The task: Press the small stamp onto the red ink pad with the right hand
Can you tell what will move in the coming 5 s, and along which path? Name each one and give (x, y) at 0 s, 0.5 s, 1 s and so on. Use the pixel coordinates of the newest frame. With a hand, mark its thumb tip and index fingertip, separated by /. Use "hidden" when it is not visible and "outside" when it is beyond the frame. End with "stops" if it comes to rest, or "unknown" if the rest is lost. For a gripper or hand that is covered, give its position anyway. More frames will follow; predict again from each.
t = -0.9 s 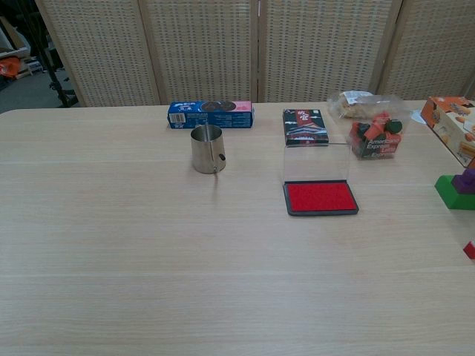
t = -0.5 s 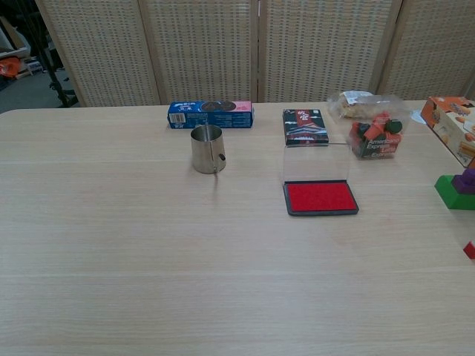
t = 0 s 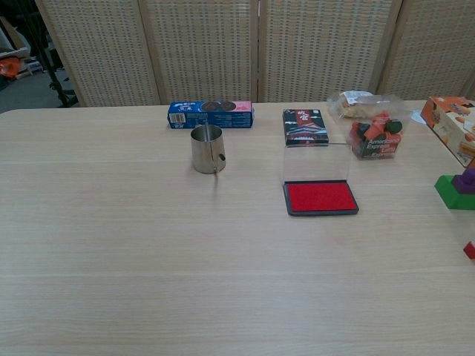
small white stamp with red base: (472, 248) (472, 248) (472, 248) (472, 248) (472, 248) (472, 248) (471, 245) (432, 184) (378, 149) (337, 175) (327, 180)
right robot hand: outside outside outside outside outside outside outside (439, 160)/(429, 149) (391, 140)/(382, 130) (345, 167)/(338, 158) (334, 173)/(328, 163)

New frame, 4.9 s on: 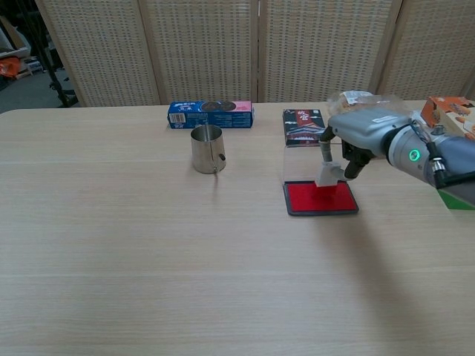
small white stamp with red base: (327, 179) (325, 184) (324, 187) (324, 186) (324, 186) (335, 168) (362, 170) (398, 197) (404, 211) stops
right robot hand: (334, 172)/(328, 162) (332, 178)/(326, 168) (332, 182)/(325, 172) (332, 182)/(325, 172) (331, 182)/(325, 171) (343, 161)/(337, 151) (371, 162)/(364, 152) (408, 190)/(400, 180) (415, 204)/(407, 194) (416, 209)/(408, 197) (418, 209)/(410, 197)

